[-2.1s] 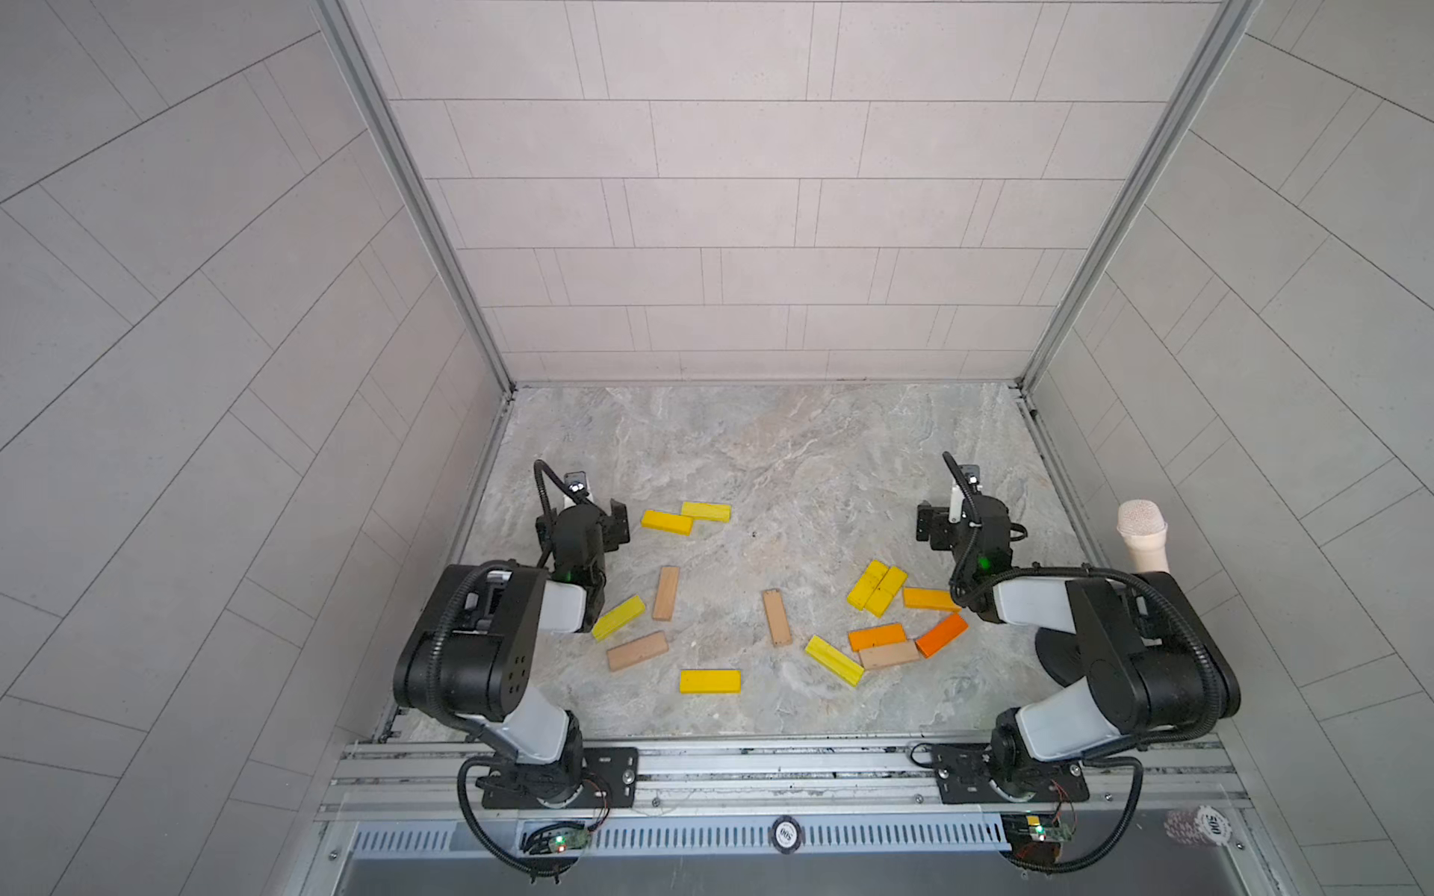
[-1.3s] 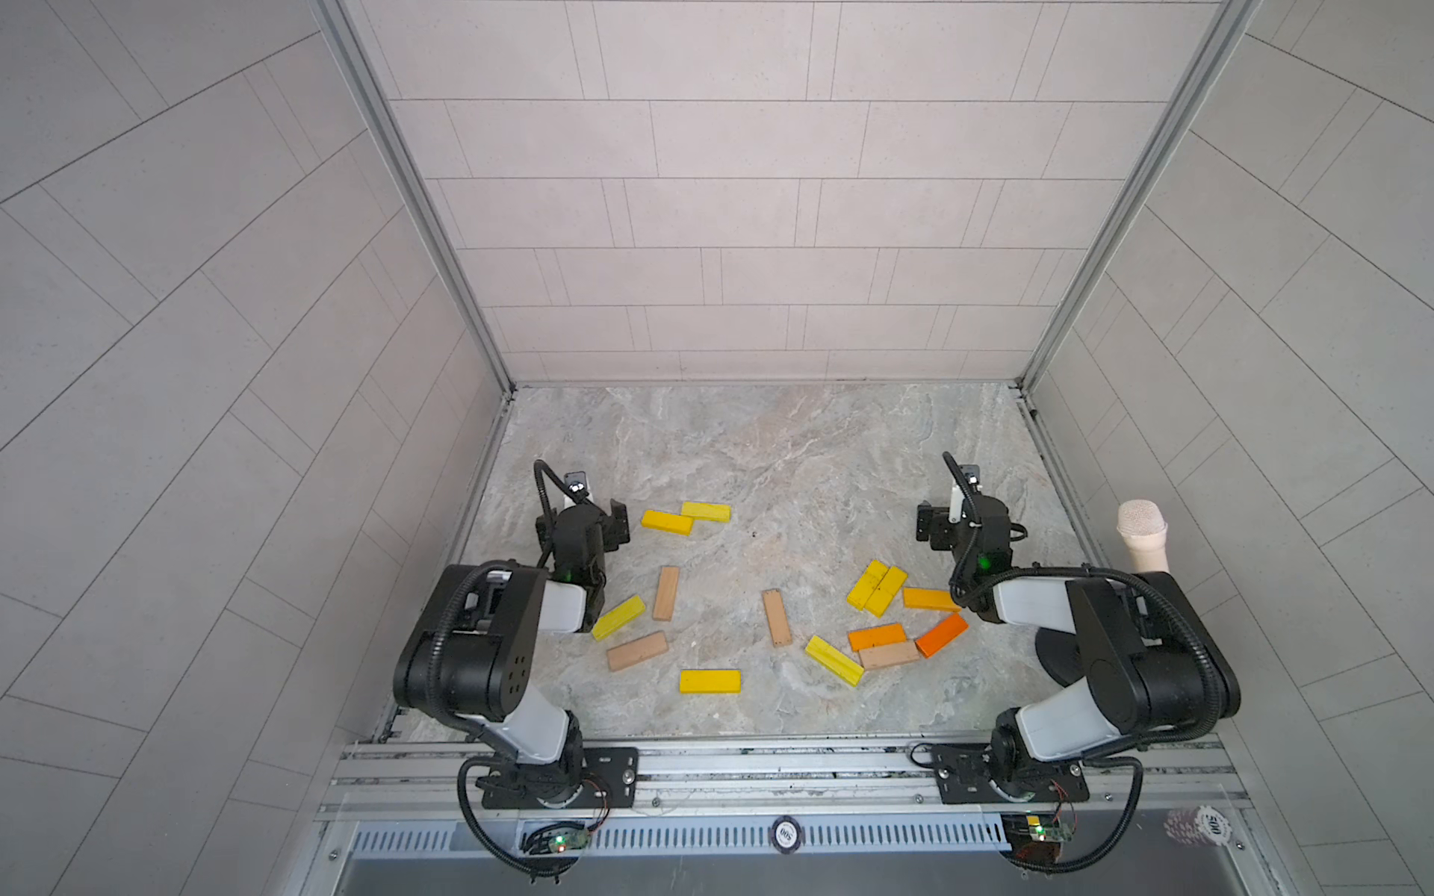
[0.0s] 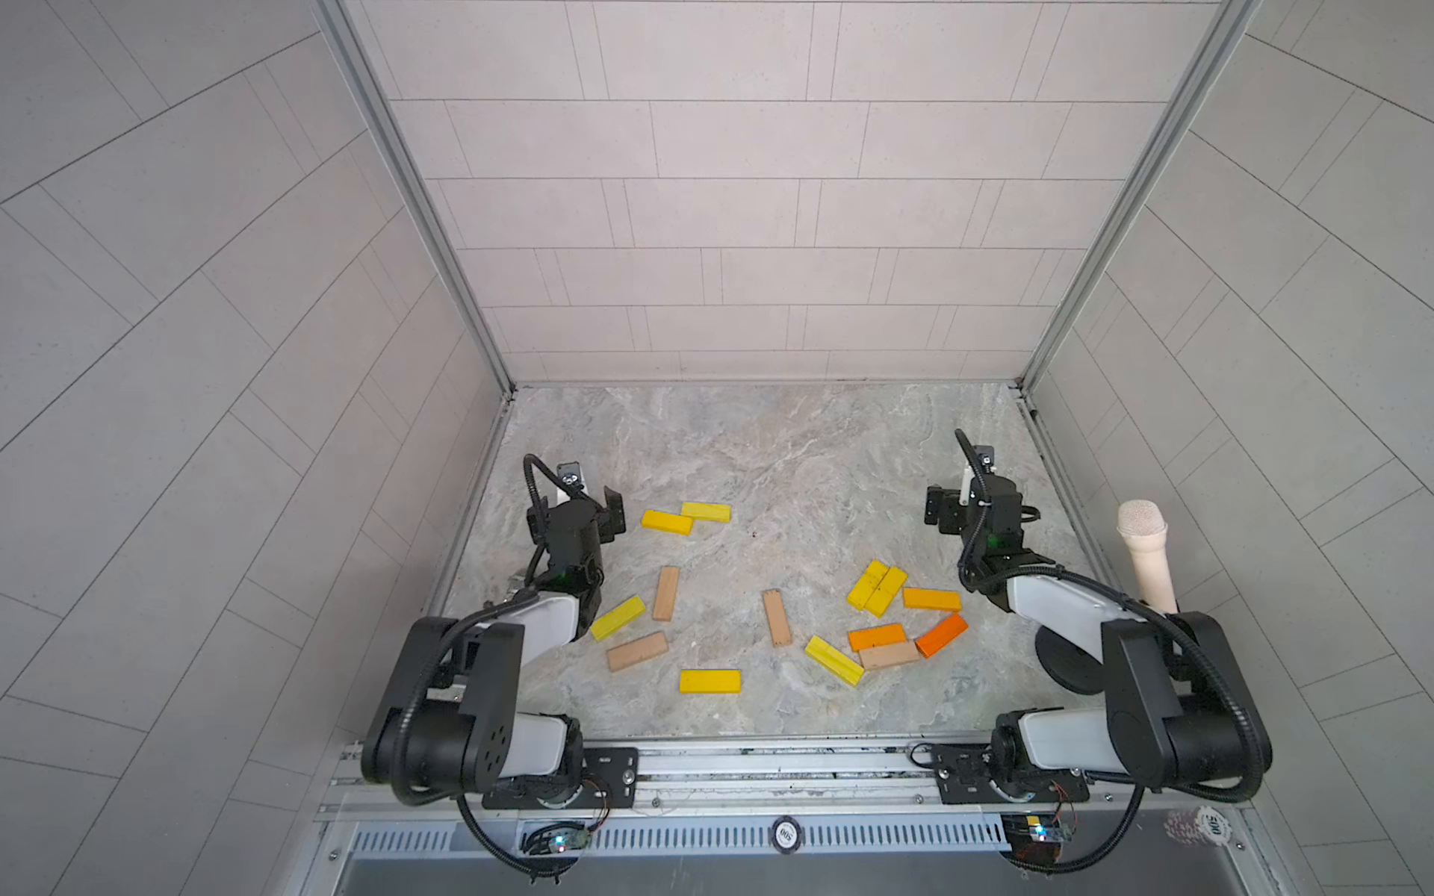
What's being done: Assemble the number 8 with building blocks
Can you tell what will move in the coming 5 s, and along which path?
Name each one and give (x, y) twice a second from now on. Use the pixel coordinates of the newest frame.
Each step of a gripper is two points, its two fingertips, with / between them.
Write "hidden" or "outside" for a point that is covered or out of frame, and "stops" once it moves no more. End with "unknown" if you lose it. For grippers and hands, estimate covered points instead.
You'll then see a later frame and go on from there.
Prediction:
left gripper: (544, 513)/(616, 502) (562, 486)/(641, 479) (590, 523)/(661, 524) (625, 533)/(683, 533) (643, 544)/(695, 520) (639, 538)/(683, 511) (643, 534)/(683, 508) (649, 529)/(680, 505) (659, 519)/(679, 504) (669, 508)/(692, 502) (677, 509)/(702, 505)
right gripper: (930, 500)/(997, 508) (921, 491)/(995, 500) (843, 526)/(915, 522) (811, 529)/(878, 524) (818, 535)/(881, 533) stops

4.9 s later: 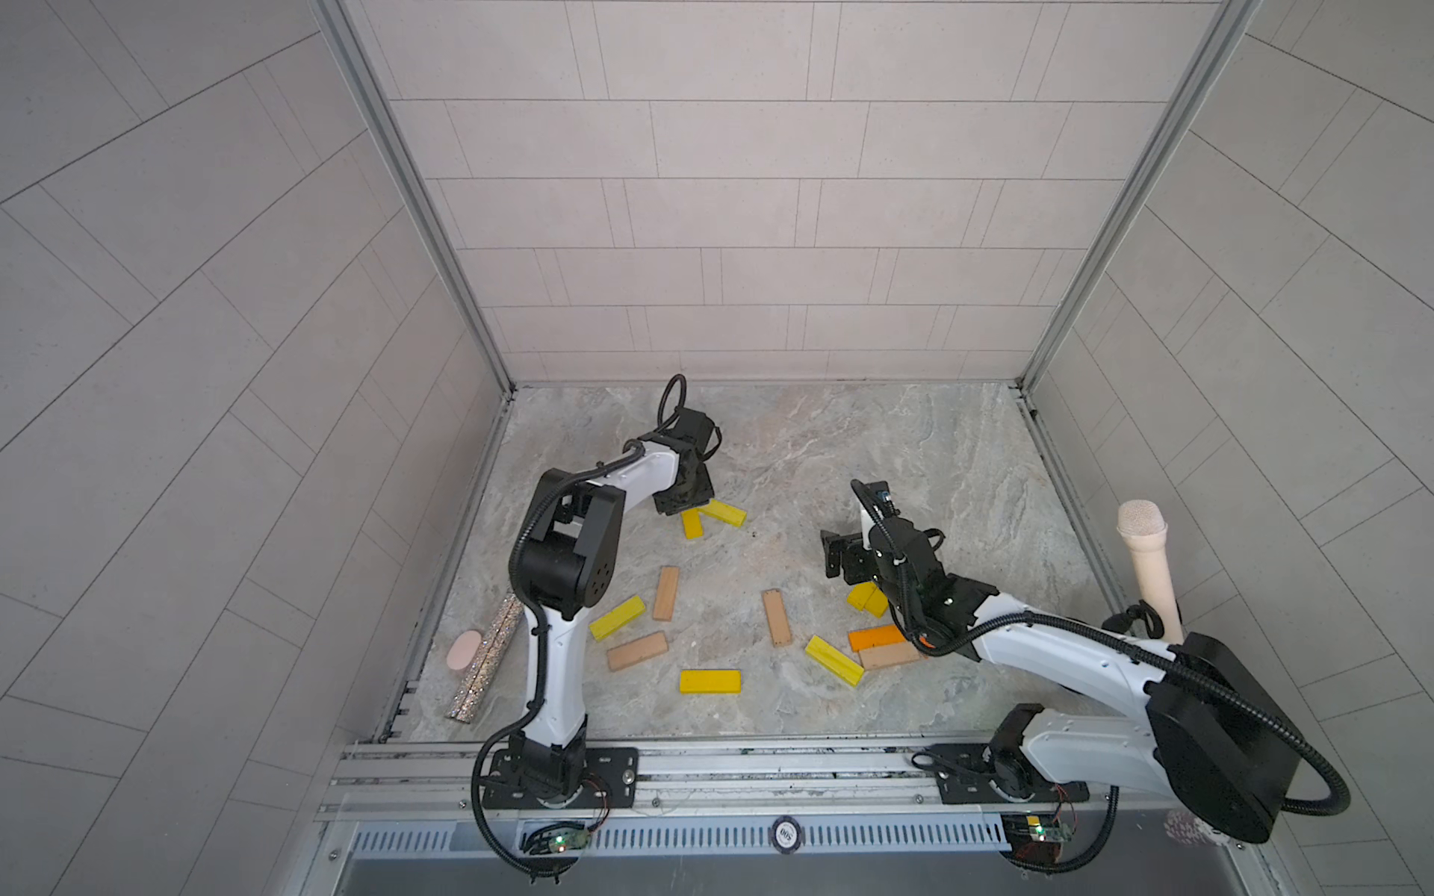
left gripper: (677, 508)/(701, 504) (677, 510)/(703, 508) (677, 514)/(704, 511) (671, 513)/(696, 511) (661, 508)/(684, 508) (650, 508)/(680, 508) (639, 495)/(685, 496) (643, 467)/(701, 472) (675, 457)/(728, 478) (719, 484)/(753, 508) (731, 494)/(745, 520)

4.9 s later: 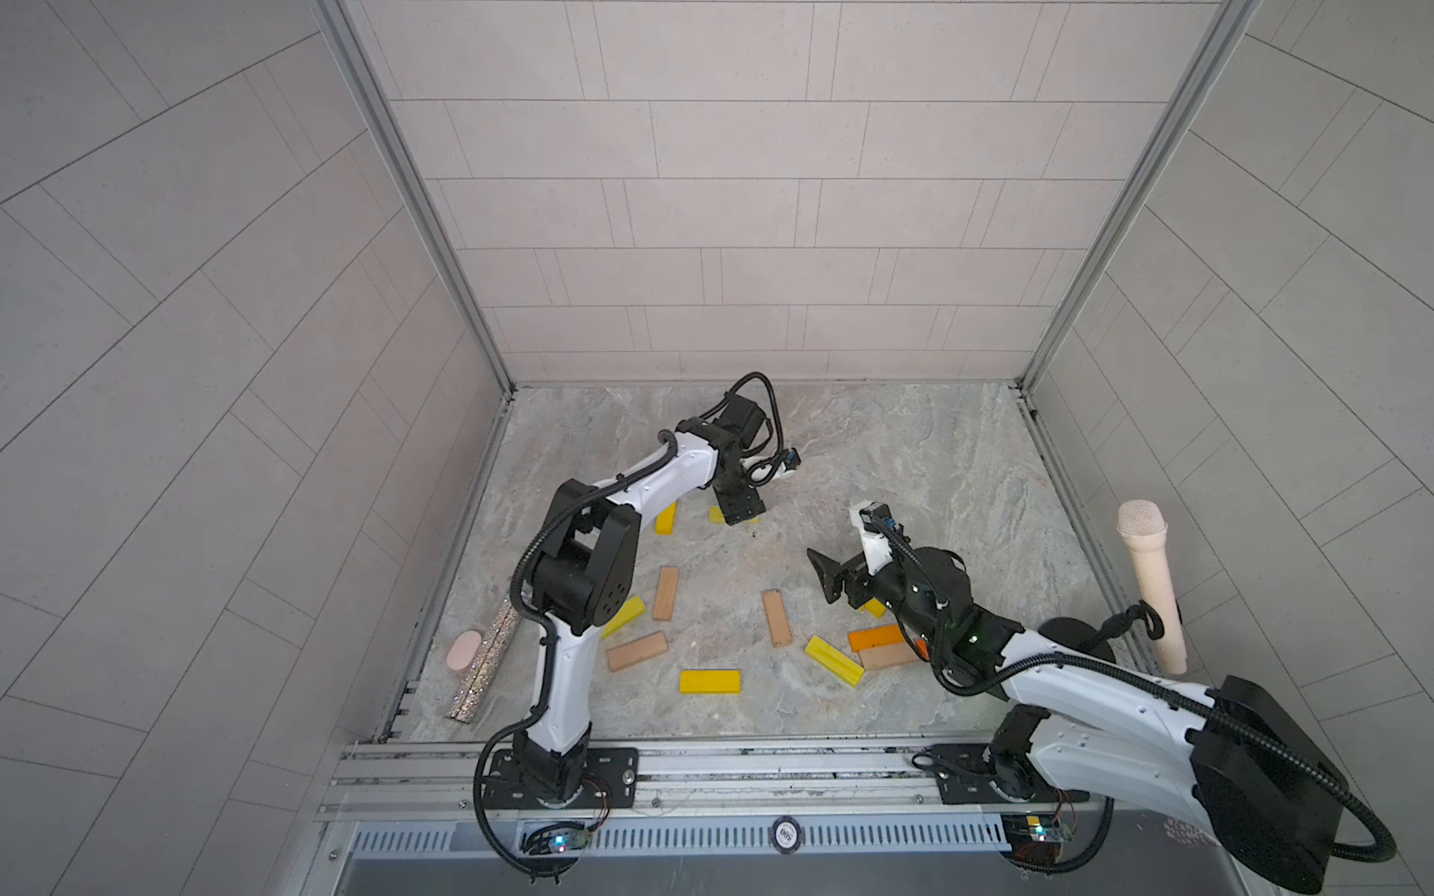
lemon yellow block: (733, 515) (734, 514) (735, 513) (729, 507) (713, 501) (703, 497) (697, 497) hidden hidden (695, 497) (695, 497)
left gripper: (730, 493)/(746, 520) (732, 497)/(741, 521) (733, 501)/(735, 522) (725, 496)/(726, 516) (709, 490)/(709, 510) (700, 486)/(700, 506) (694, 485)/(695, 506) (690, 480)/(699, 508) (680, 482)/(699, 514) (652, 499)/(694, 527) (641, 513)/(690, 519)

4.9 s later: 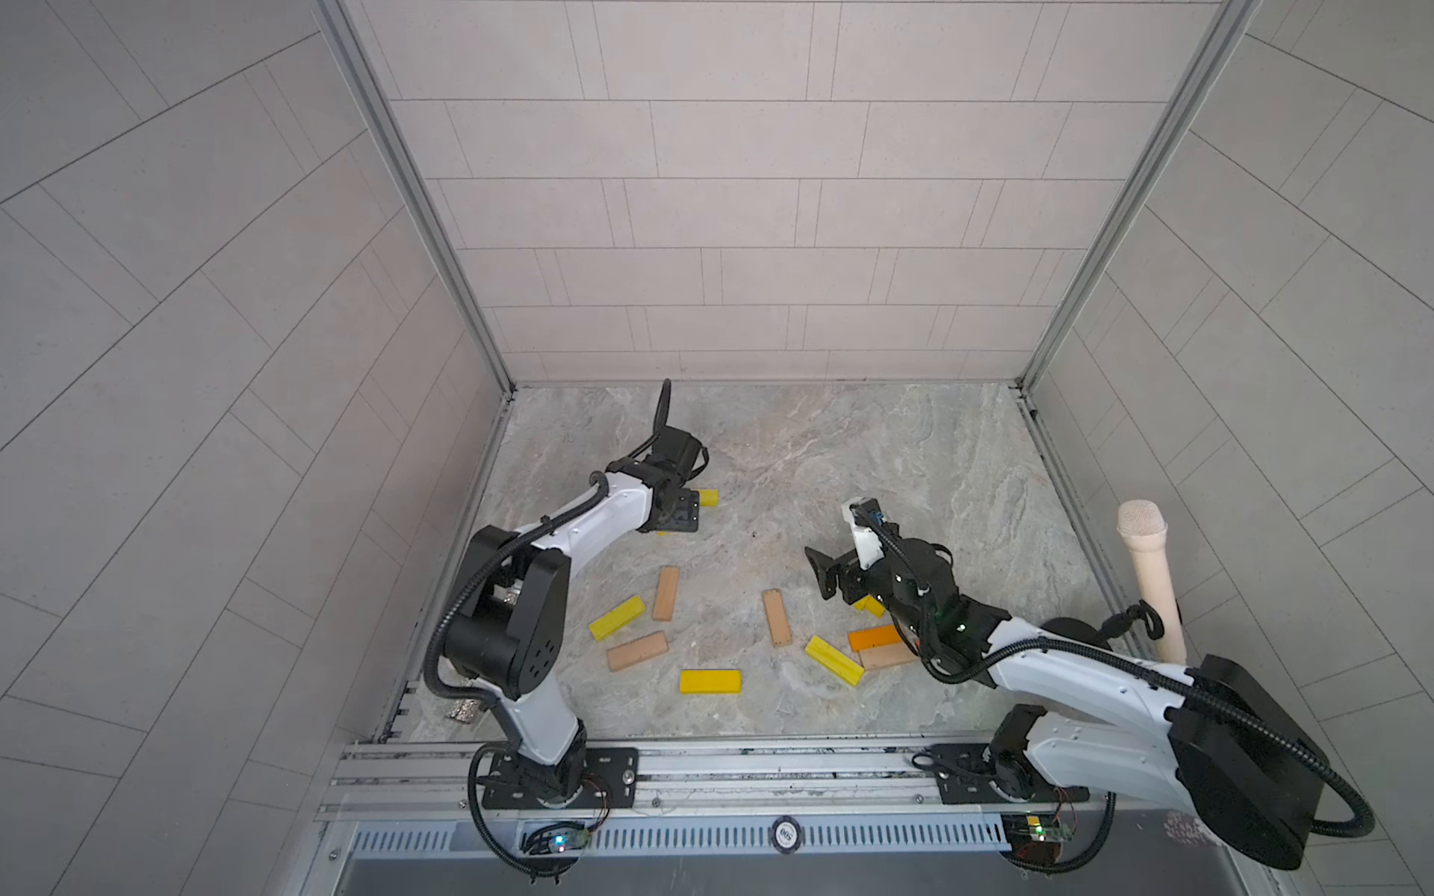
left gripper: (641, 513)/(690, 520) (641, 510)/(685, 513) (641, 511)/(682, 513) (644, 513)/(678, 515) (648, 513)/(677, 515) (651, 513)/(677, 515) (643, 509)/(678, 512) (629, 520)/(682, 523) (632, 559)/(690, 564) (641, 576)/(697, 582) (640, 579)/(691, 584)

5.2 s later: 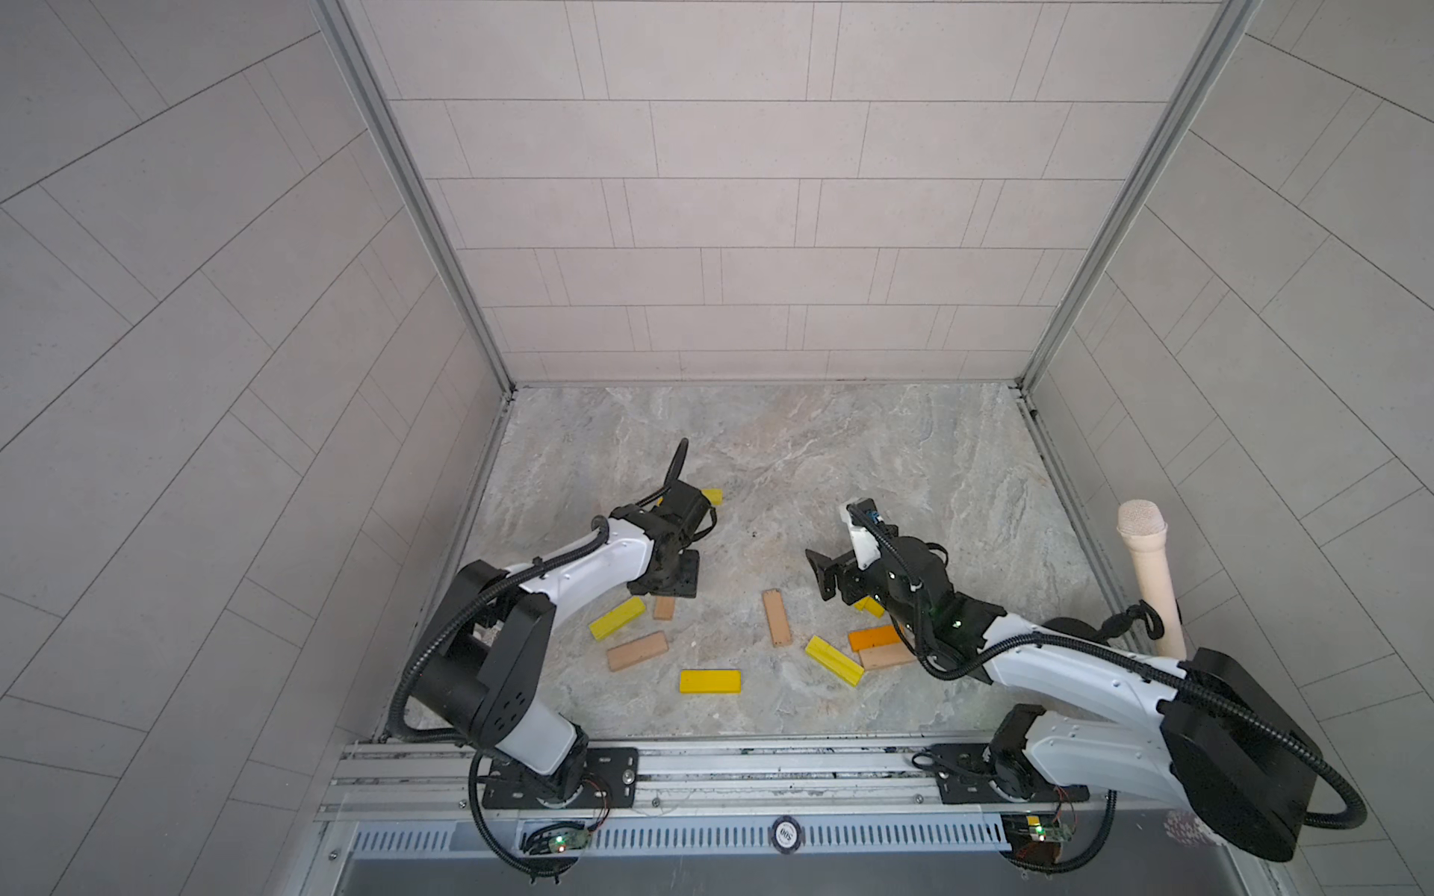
tan wooden block: (666, 591) (666, 591) (669, 585) (683, 572) (704, 563) (726, 553) stops
left gripper: (639, 580)/(688, 585) (644, 585)/(685, 587) (654, 578)/(685, 582) (668, 563)/(697, 569) (687, 547)/(715, 559) (706, 531)/(733, 549) (702, 516)/(740, 536) (712, 518)/(752, 540) (711, 530)/(746, 549) (715, 538)/(738, 556) (717, 538)/(734, 558)

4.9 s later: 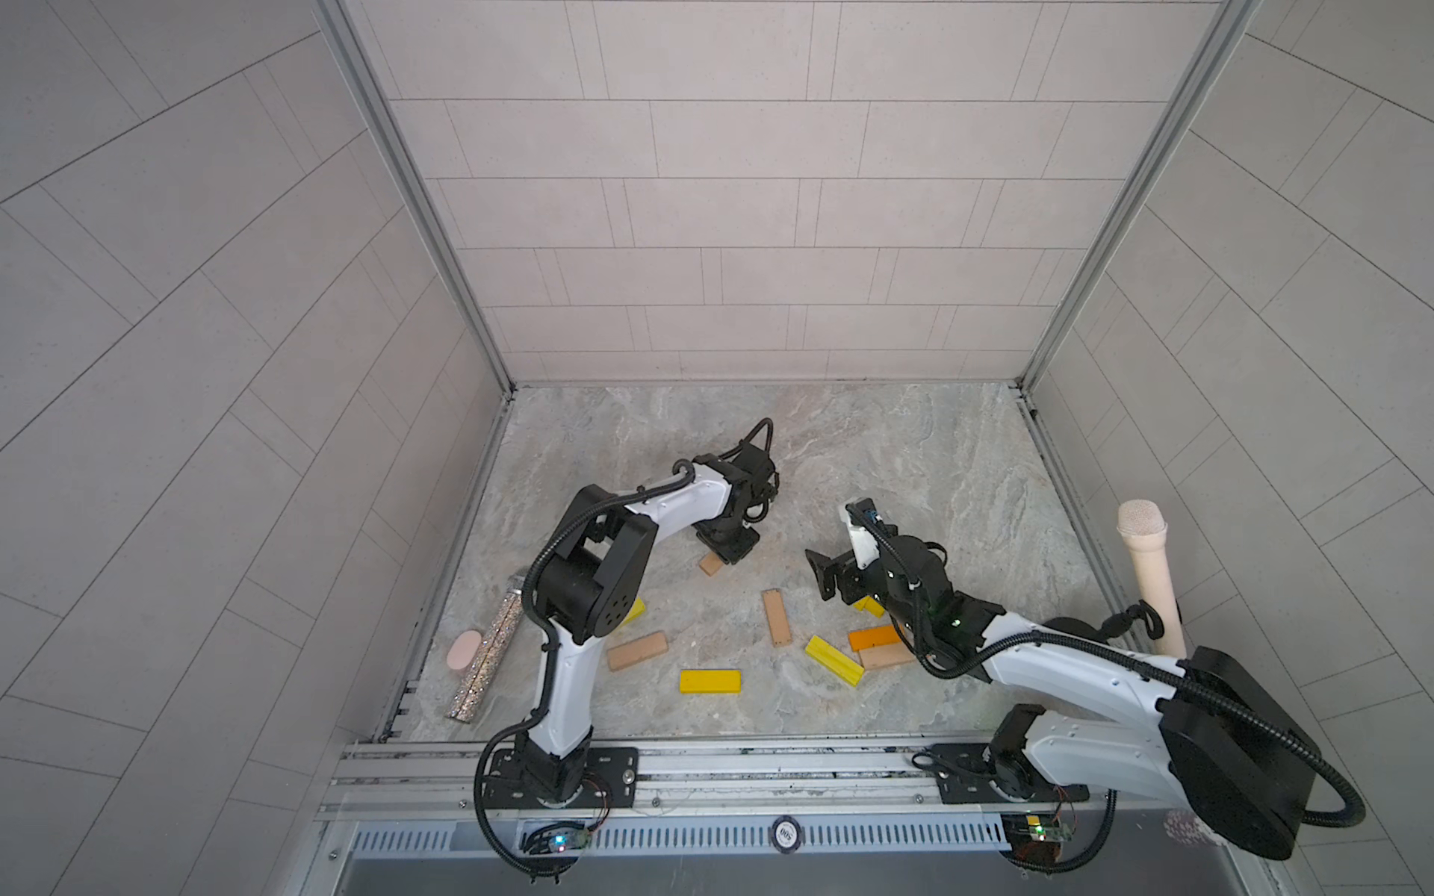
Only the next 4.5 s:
tan wooden block: (724, 551) (719, 551) (712, 548) (704, 544) (698, 542) (697, 538) (699, 536) stops
left gripper: (717, 538)/(735, 558) (717, 538)/(728, 560) (713, 536)/(720, 559) (706, 533)/(710, 556) (702, 531)/(705, 554) (701, 527)/(704, 550) stops

